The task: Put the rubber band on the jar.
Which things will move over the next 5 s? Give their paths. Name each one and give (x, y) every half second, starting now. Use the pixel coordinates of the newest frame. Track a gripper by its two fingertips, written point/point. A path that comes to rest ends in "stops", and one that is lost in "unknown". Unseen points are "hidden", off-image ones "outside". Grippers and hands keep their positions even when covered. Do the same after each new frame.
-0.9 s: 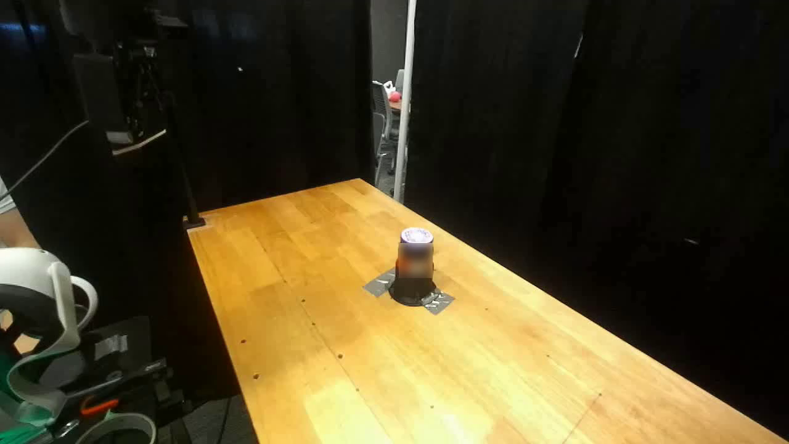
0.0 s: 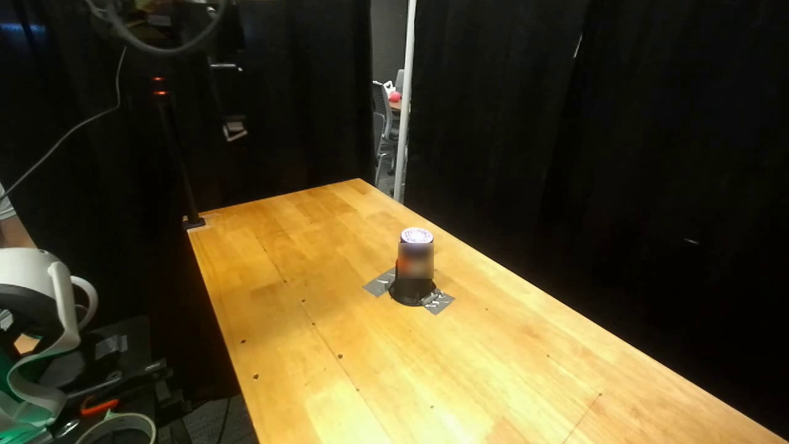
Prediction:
thin tan rubber band: (237, 134) (302, 163) (367, 192) (419, 218) (421, 234) (423, 248) (424, 253) (422, 255) (423, 256) (419, 256) (413, 256)
gripper: (242, 145)/(236, 130) (354, 173)/(335, 158) (411, 204)/(392, 185) (431, 227)/(413, 206) (432, 249)/(417, 226) (429, 258)/(415, 234) (433, 262)/(422, 238) (434, 266)/(425, 241) (443, 268)/(435, 242) (421, 264)/(414, 239) (403, 259)/(395, 233)

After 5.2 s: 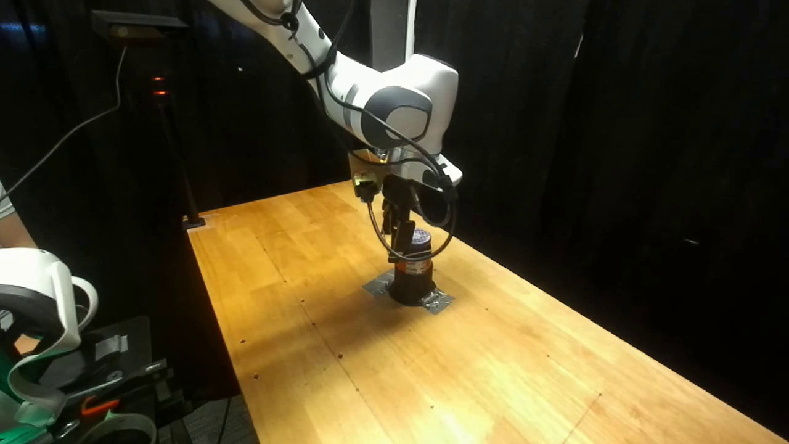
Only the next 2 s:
gripper: (393, 261)/(385, 234) (380, 258)/(377, 243) (383, 241)/(383, 241) (414, 235)/(414, 235) (394, 230)/(393, 223)

